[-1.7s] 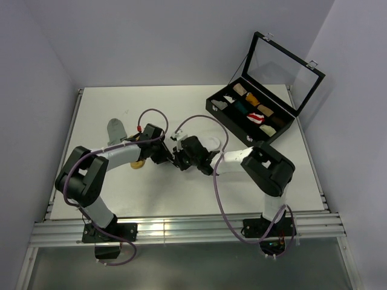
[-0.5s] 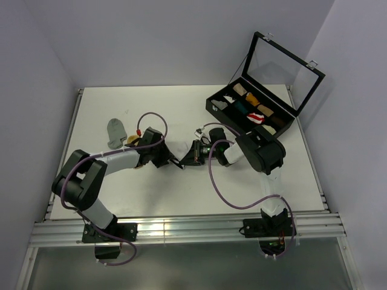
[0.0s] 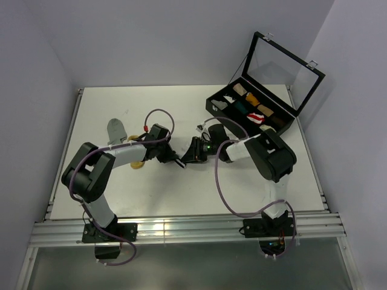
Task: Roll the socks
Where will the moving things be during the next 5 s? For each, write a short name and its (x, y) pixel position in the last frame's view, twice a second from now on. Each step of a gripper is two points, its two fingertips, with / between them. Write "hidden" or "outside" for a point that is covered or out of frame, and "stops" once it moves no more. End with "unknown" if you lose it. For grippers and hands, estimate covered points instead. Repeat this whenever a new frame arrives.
robot's left gripper: (174, 159)/(176, 157) (174, 158)/(177, 157) (174, 158)/(177, 157) (170, 160)/(177, 156) (168, 163)/(177, 156) (170, 162)/(179, 155) (176, 159)/(178, 157) stops
robot's right gripper: (181, 160)/(184, 161) (176, 163)/(184, 159) (179, 170)/(185, 164) (181, 165)/(181, 165) (183, 165)/(183, 165) (184, 165)/(184, 165) (186, 165)/(186, 165) (181, 161)/(189, 159) (176, 167)/(184, 160) (178, 168)/(184, 161) (183, 162)/(183, 162)

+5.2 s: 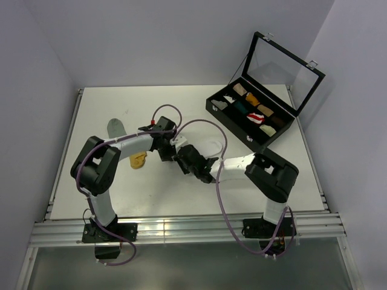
robot's left gripper: (172, 159)/(180, 156) (164, 162)/(175, 154) (168, 160)/(178, 152) (173, 162)/(181, 155) (181, 157)/(182, 156) (181, 158)/(182, 157) (181, 158)/(182, 157) (181, 158)/(182, 157) (179, 159)/(183, 157) (170, 162)/(179, 153) (173, 162)/(182, 153)
robot's right gripper: (183, 162)/(183, 162) (184, 163)/(184, 163) (187, 163)/(187, 163) (187, 163)/(187, 163) (188, 161)/(189, 162) (187, 160)/(196, 157) (182, 171)/(190, 164) (184, 170)/(191, 163) (189, 166)/(189, 166) stops

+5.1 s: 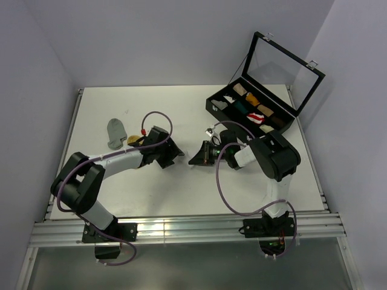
robot's left gripper: (173, 162)/(183, 154) (176, 161)/(185, 155) (183, 158)/(186, 155) (183, 156)/(187, 154) (179, 157)/(182, 155) (179, 157)/(182, 156) (178, 158)/(181, 156) stops
robot's right gripper: (190, 164)/(190, 164) (191, 164)/(191, 164) (191, 164)/(191, 164) (190, 162)/(197, 162) (182, 163)/(190, 158) (191, 160)/(200, 157) (202, 152)/(210, 152) (197, 144)/(205, 144) (196, 143)/(203, 142) (198, 148)/(208, 146) (179, 166)/(189, 159)

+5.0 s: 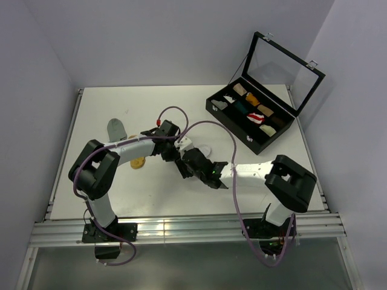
robot's left gripper: (176, 160)/(180, 159) (177, 160)/(180, 159) (177, 160)/(181, 158) (167, 161)/(177, 153) (169, 159)/(179, 151) (175, 159)/(184, 152) (180, 157)/(184, 154) (183, 156)/(187, 154) stops
robot's right gripper: (179, 167)/(188, 160) (179, 170)/(186, 163) (185, 166)/(185, 166) (189, 164)/(189, 164) (191, 163)/(191, 163) (192, 163)/(192, 163) (192, 163)/(192, 163) (196, 158)/(204, 157) (189, 168)/(199, 160) (187, 169)/(195, 161) (191, 165)/(194, 162)

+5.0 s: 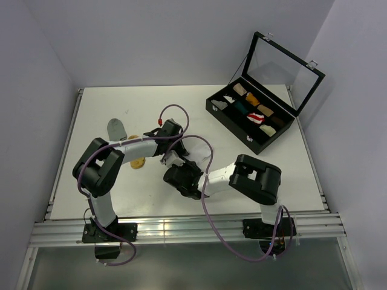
robot's left gripper: (183, 156)/(187, 154) (178, 158)/(188, 153) (169, 160)/(182, 152) (172, 158)/(184, 150) (178, 154)/(189, 147) (182, 152)/(193, 145) (183, 151)/(192, 146) (188, 149)/(191, 147) stops
robot's right gripper: (191, 165)/(194, 162) (193, 162)/(194, 162) (192, 159)/(192, 159) (193, 157)/(193, 158) (194, 157)/(194, 157) (195, 157)/(196, 157) (197, 157)/(197, 157) (197, 155)/(198, 156) (197, 150)/(207, 148) (192, 165)/(202, 158) (191, 161)/(200, 155)

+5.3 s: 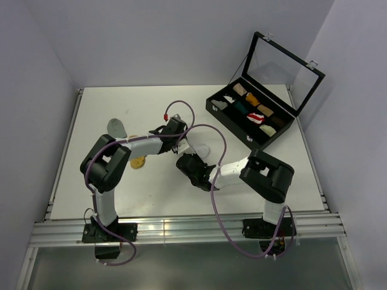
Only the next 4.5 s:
robot's left gripper: (188, 150)/(191, 149) (179, 153)/(189, 148) (169, 157)/(181, 150) (171, 159)/(181, 151) (169, 154)/(177, 145) (175, 150)/(180, 145) (185, 149)/(188, 147) (186, 149)/(189, 147) (186, 149)/(189, 147) (182, 150)/(188, 147)
robot's right gripper: (194, 159)/(196, 157) (194, 157)/(195, 157) (189, 158)/(190, 158) (187, 157)/(188, 157) (187, 157)/(188, 157) (187, 157)/(188, 157) (193, 159)/(198, 159) (188, 159)/(199, 152) (190, 163)/(198, 156) (193, 159)/(194, 158)

